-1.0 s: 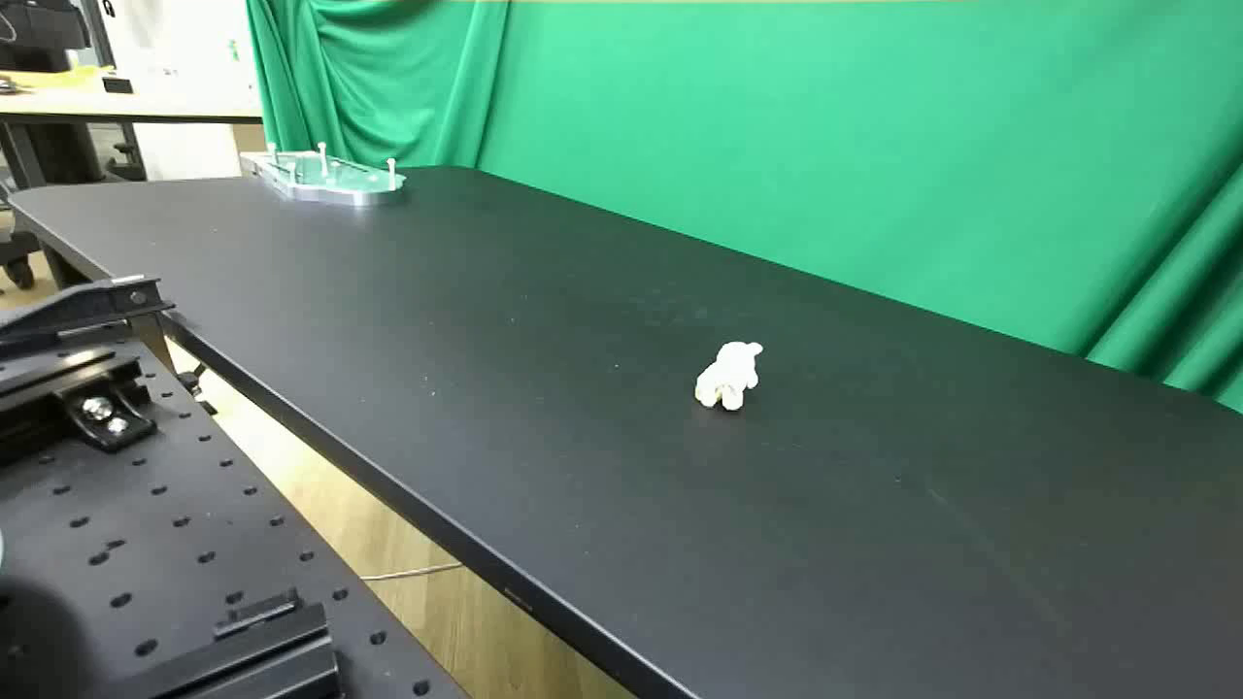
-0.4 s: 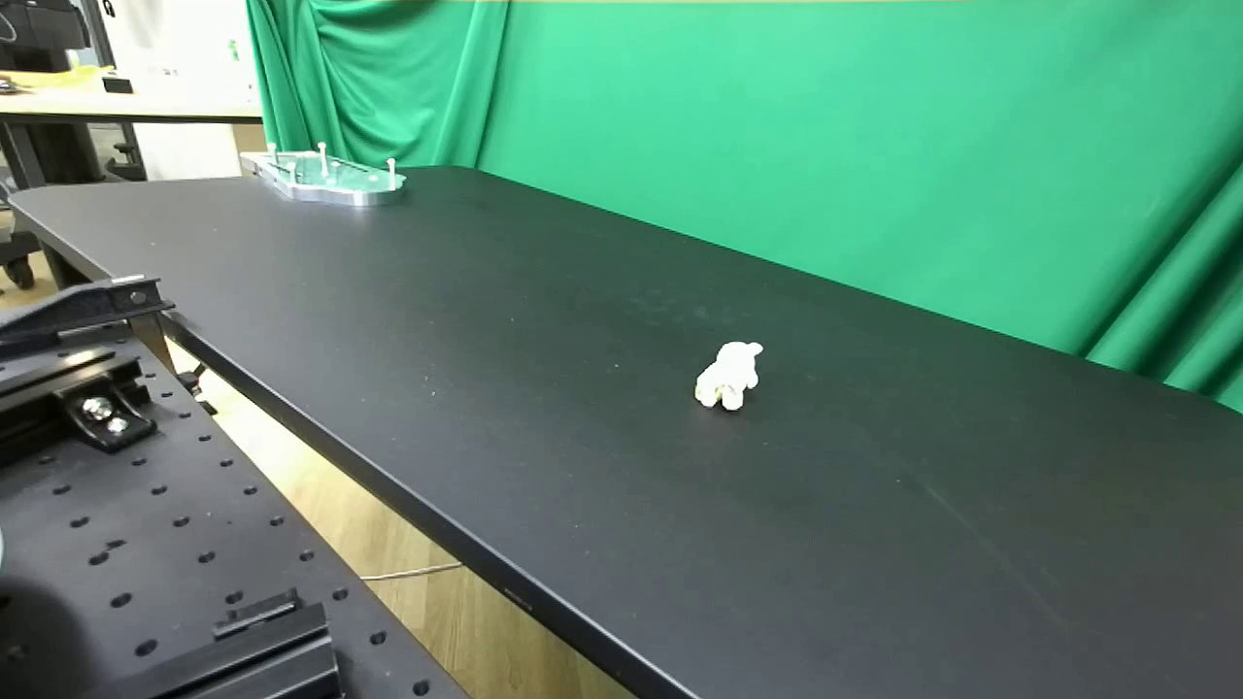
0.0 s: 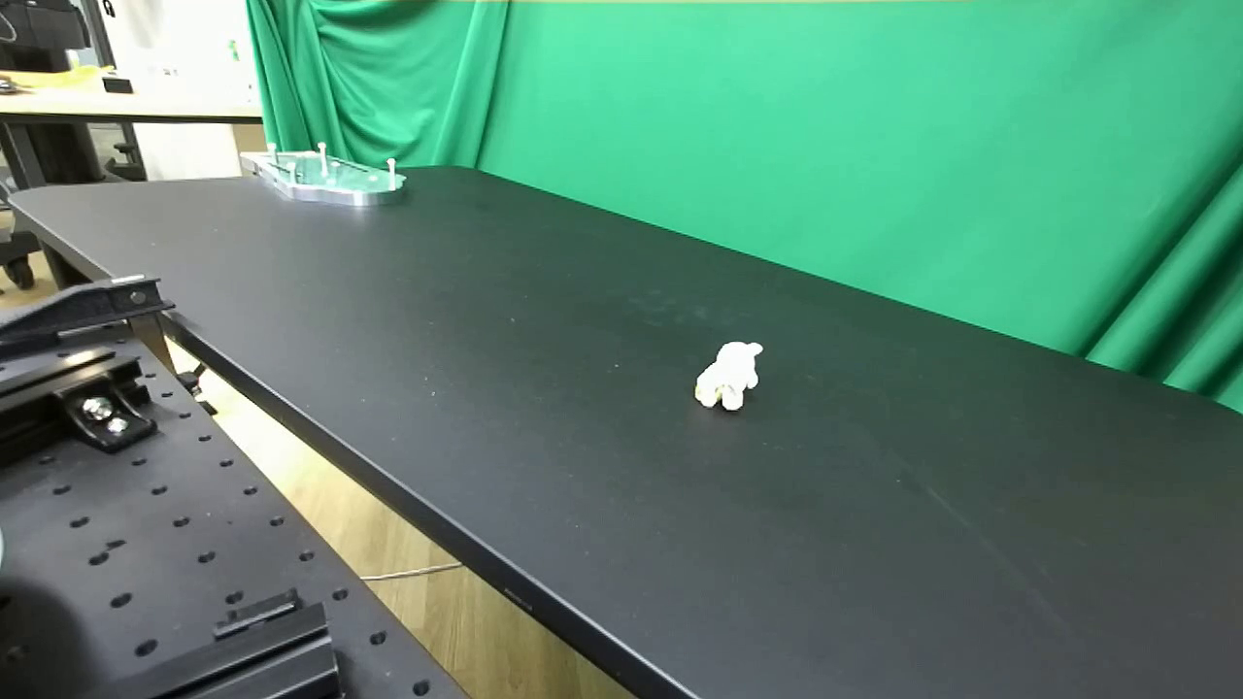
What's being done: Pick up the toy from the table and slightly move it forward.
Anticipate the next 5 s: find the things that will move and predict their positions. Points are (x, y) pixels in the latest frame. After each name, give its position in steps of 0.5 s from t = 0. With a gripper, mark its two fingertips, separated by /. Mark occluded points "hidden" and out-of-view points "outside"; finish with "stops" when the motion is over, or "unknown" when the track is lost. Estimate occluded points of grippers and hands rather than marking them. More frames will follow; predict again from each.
small white plush toy: (728, 377) (728, 377) (728, 377) (728, 377) (728, 377) (728, 377) (728, 377) (728, 377) (728, 377) (718, 368) (704, 320)
black Robotiq gripper: outside outside (618, 16)/(763, 21) (665, 88)/(813, 104) (713, 161)/(862, 186) (727, 241)/(862, 267) (684, 301)/(802, 338) (701, 330)/(814, 361) (700, 349)/(784, 373) (694, 350)/(746, 364) (685, 307)/(726, 316)

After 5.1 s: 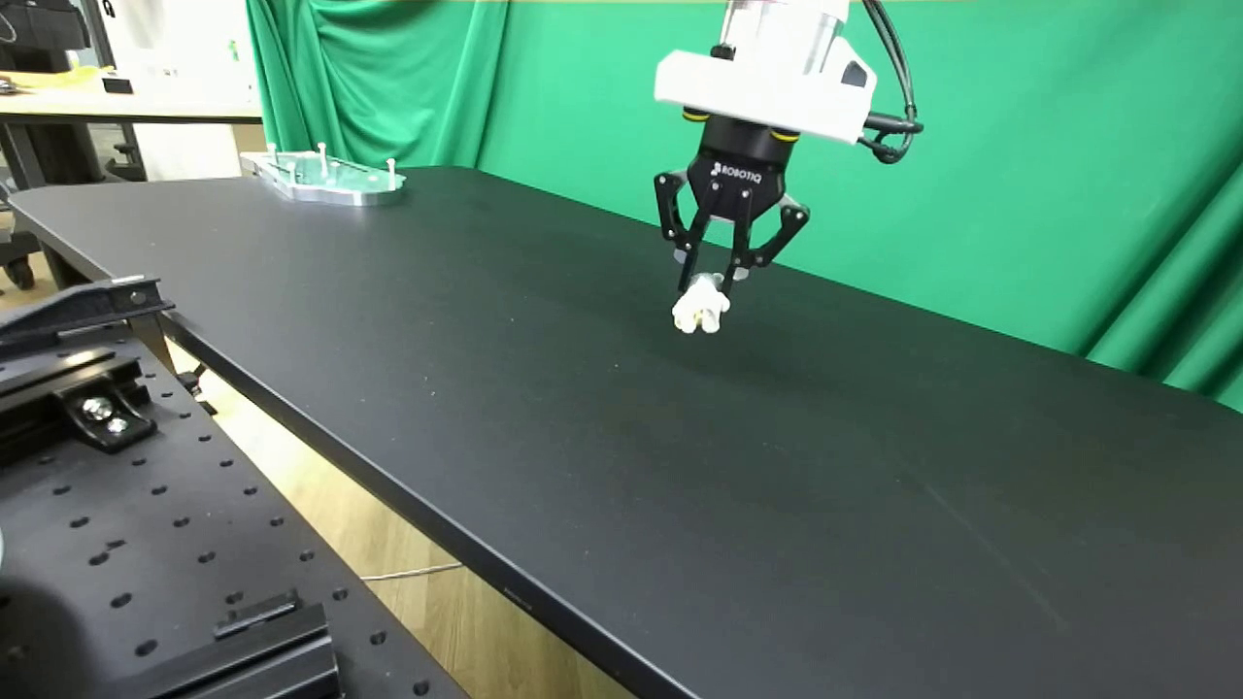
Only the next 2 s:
small white plush toy: (701, 303) (654, 268) (630, 285) (625, 295) (625, 295)
black Robotiq gripper: (682, 291)/(723, 299) (636, 259)/(673, 266) (614, 275)/(650, 283) (600, 254)/(661, 270) (600, 194)/(678, 210)

